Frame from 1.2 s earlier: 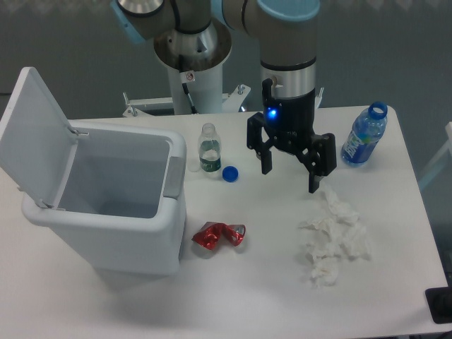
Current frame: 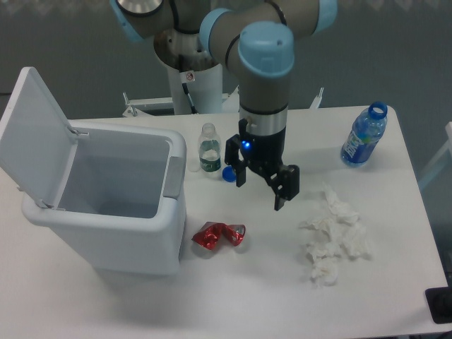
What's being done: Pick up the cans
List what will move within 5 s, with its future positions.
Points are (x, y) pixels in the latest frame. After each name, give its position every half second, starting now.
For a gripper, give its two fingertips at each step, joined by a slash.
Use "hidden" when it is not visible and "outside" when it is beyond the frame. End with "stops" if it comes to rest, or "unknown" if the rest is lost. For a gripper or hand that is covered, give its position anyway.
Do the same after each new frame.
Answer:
gripper: (277, 207)/(241, 186) (255, 226)/(229, 198) (244, 239)/(228, 206) (249, 240)/(237, 207) (248, 246)/(236, 212) (243, 245)/(233, 211) (236, 247)/(226, 213) (236, 246)/(227, 214) (241, 244)/(232, 213) (241, 245)/(232, 214) (241, 247)/(232, 218)

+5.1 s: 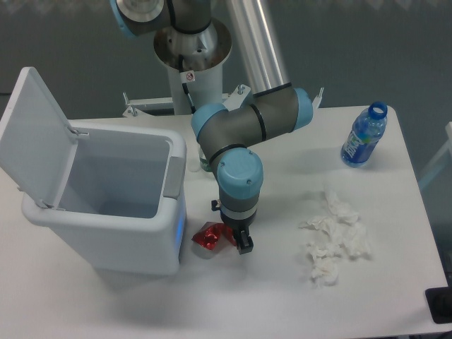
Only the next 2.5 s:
crushed red can: (219, 235) (219, 236) (219, 236) (218, 232) (221, 234) (250, 227)
gripper: (241, 246)/(232, 219) (243, 245)/(235, 220) (244, 245)/(236, 222) (239, 244)/(234, 229) (241, 245)/(236, 230) (272, 237)/(264, 223)

